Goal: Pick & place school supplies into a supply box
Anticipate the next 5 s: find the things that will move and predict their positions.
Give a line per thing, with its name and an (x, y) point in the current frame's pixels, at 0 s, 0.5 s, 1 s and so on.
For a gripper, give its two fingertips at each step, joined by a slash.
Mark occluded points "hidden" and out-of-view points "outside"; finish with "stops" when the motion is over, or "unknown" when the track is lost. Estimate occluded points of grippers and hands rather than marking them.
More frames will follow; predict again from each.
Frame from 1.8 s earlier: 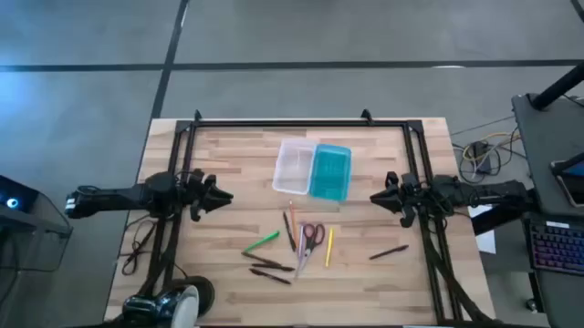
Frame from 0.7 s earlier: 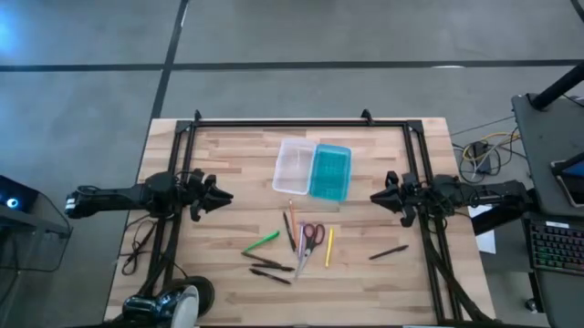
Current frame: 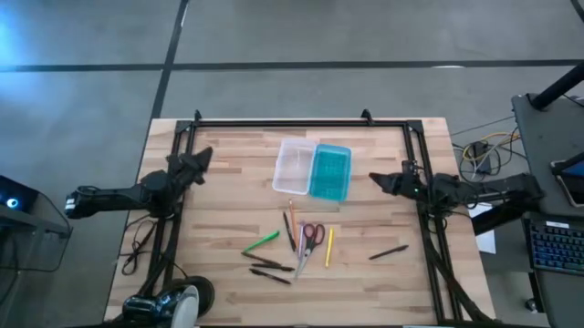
black pen: (389, 251) (389, 251) (389, 251) (389, 251) (388, 250) (348, 212) (308, 174) (291, 162) (285, 163) stops
green pen: (261, 241) (261, 241) (261, 241) (261, 241) (261, 241) (261, 241) (261, 241) (261, 241) (261, 241) (261, 241) (268, 231)
robot's left gripper: (212, 151)/(211, 148) (231, 176)/(231, 175) (234, 183)/(234, 184) (235, 184)/(235, 185) (235, 183)/(235, 184) (235, 183)/(235, 184) (235, 184)/(236, 185) (236, 190)/(237, 191) (238, 204)/(239, 206) (256, 224)/(257, 228) (268, 237)/(270, 242)
robot's right gripper: (368, 175)/(368, 175) (364, 212)/(366, 211) (387, 243)/(386, 232) (382, 262)/(380, 249) (381, 248)/(381, 247) (332, 220)/(332, 220) (296, 158)/(298, 158) (290, 158)/(295, 157) (314, 197)/(322, 188) (341, 219)/(347, 209) (356, 219)/(363, 209)

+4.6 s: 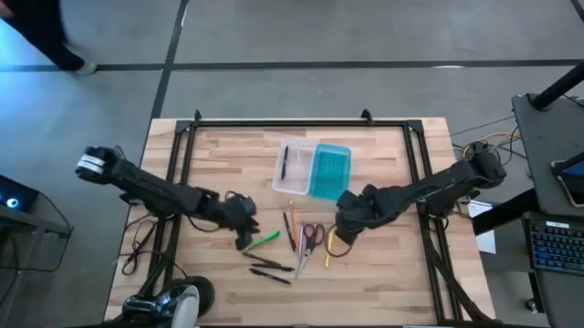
green pen: (261, 241) (269, 228) (278, 214) (287, 198) (297, 174) (300, 170) stops
robot's left gripper: (261, 228)/(262, 233) (268, 238)/(270, 243) (272, 235)/(272, 236) (289, 170)/(290, 170) (293, 152)/(296, 153) (291, 171)/(293, 173) (273, 204)/(275, 206) (266, 222)/(268, 225) (266, 223)/(268, 225) (267, 223)/(269, 224) (263, 224)/(265, 227)
robot's right gripper: (346, 219)/(353, 210) (357, 218)/(364, 209) (357, 210)/(365, 202) (356, 197)/(364, 193) (355, 196)/(364, 194) (353, 202)/(361, 198) (354, 221)/(362, 216) (344, 230)/(350, 223) (344, 230)/(348, 222) (347, 241)/(348, 232) (334, 258)/(335, 249)

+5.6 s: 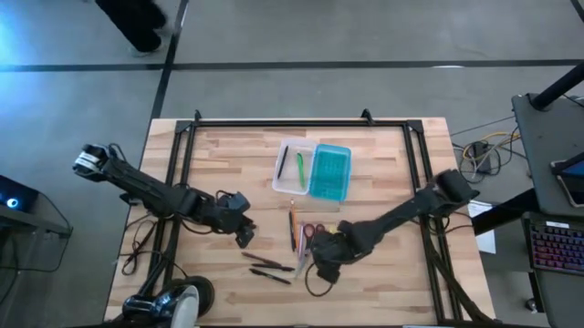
yellow pen: (329, 248) hidden hidden hidden hidden hidden (315, 156) (296, 166) (289, 169) stops
robot's left gripper: (254, 223)/(256, 226) (255, 218)/(257, 221) (255, 218)/(256, 221) (253, 217)/(254, 221) (251, 217)/(252, 221) (254, 214)/(256, 217) (257, 207)/(259, 210) stops
robot's right gripper: (327, 260)/(332, 252) (326, 260)/(336, 257) (321, 258)/(331, 257) (323, 250)/(331, 250) (339, 241)/(340, 241) (332, 212)/(333, 212) (318, 160)/(318, 160) (292, 165)/(295, 165) (299, 199)/(302, 190) (318, 232)/(315, 226) (318, 237)/(312, 231)

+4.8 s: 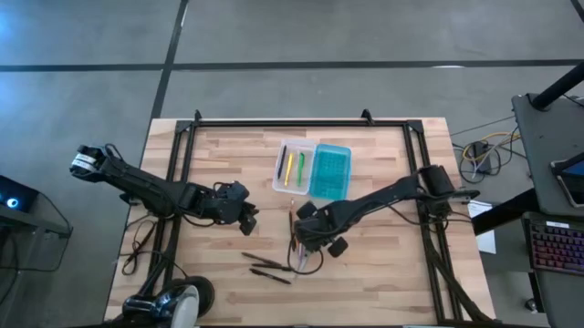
scissors with dark red handles: (309, 246) (307, 242) (305, 238) (310, 207) (294, 173) (296, 166) (299, 170) stops
black pen: (273, 267) (267, 264) (261, 261) stops
robot's left gripper: (257, 208)/(259, 210) (257, 208)/(259, 210) (256, 208)/(259, 210) (257, 208)/(259, 210) (259, 210)/(261, 213) (257, 217)/(260, 220) (258, 215)/(260, 217) (258, 215)/(260, 217) (258, 214)/(260, 217) (258, 214)/(261, 216) (267, 218)/(269, 220)
robot's right gripper: (317, 236)/(312, 231) (318, 237)/(311, 230) (322, 234)/(320, 232) (321, 228)/(322, 225) (288, 177)/(290, 178) (297, 177)/(300, 177) (298, 179)/(306, 177) (288, 173)/(295, 166) (313, 218)/(314, 208) (326, 248)/(325, 237) (331, 255)/(330, 244)

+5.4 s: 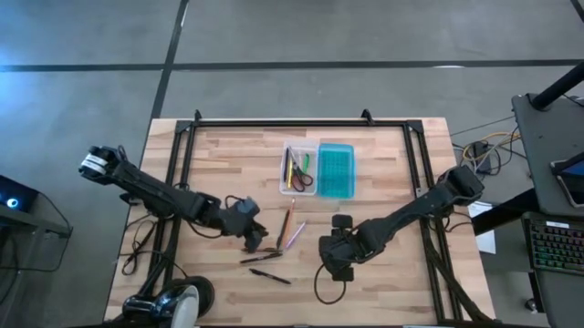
black pen: (283, 230) (283, 230) (283, 230) (283, 230) (283, 230) (283, 230) (283, 227) (284, 222) stops
black pen: (262, 250) (262, 250) (262, 250) (262, 250) (262, 250) (262, 250) (262, 249) (261, 245) (276, 192) (301, 172) (299, 170)
robot's left gripper: (266, 231)/(268, 234) (264, 233)/(265, 237) (265, 231)/(266, 235) (265, 230)/(265, 235) (260, 237)/(260, 241) (265, 249)/(264, 254) (264, 250)/(263, 254) (267, 245)/(267, 245) (290, 173)/(290, 173) (299, 171)/(302, 172) (275, 199)/(278, 202)
robot's right gripper: (330, 255)/(331, 245) (329, 256)/(329, 246) (326, 255)/(327, 245) (329, 259)/(329, 249) (333, 264)/(332, 254) (333, 264)/(333, 254) (333, 264)/(333, 254) (331, 254)/(334, 244) (343, 228)/(350, 221) (342, 228)/(349, 221) (319, 240)/(319, 230)

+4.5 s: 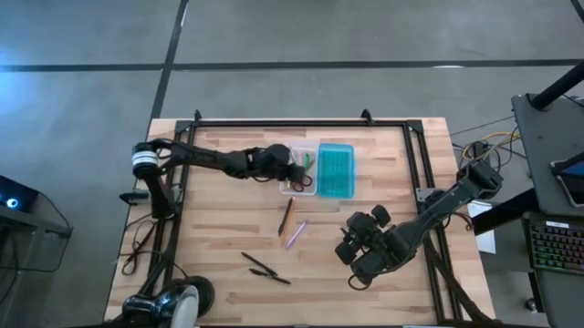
black pen: (285, 218) (285, 218) (285, 218) (285, 218) (285, 218) (285, 218) (285, 218) (285, 218) (283, 212) (283, 182) (289, 171)
orange pencil: (287, 221) (287, 221) (287, 221) (287, 221) (287, 221) (287, 221) (287, 221) (287, 221) (298, 224) (310, 231) (315, 235)
lavender pen: (296, 235) (296, 235) (296, 235) (295, 222) (293, 201) (291, 179) (289, 171) (286, 171) (286, 171) (286, 171) hidden
robot's left gripper: (299, 171)/(302, 172) (275, 199)/(278, 202) (259, 215)/(262, 218) (257, 220)/(260, 223) (258, 218)/(260, 221) (259, 213)/(262, 217) (274, 223)/(277, 226) (285, 219)/(288, 222) (278, 212)/(278, 213) (295, 199)/(295, 199) (293, 170)/(295, 170)
robot's right gripper: (342, 228)/(349, 221) (319, 240)/(319, 230) (304, 235)/(299, 227) (307, 234)/(306, 231) (307, 226)/(307, 226) (296, 171)/(299, 171) (304, 183)/(312, 177) (328, 189)/(337, 183) (338, 193)/(347, 188) (337, 187)/(346, 183) (338, 184)/(347, 180)

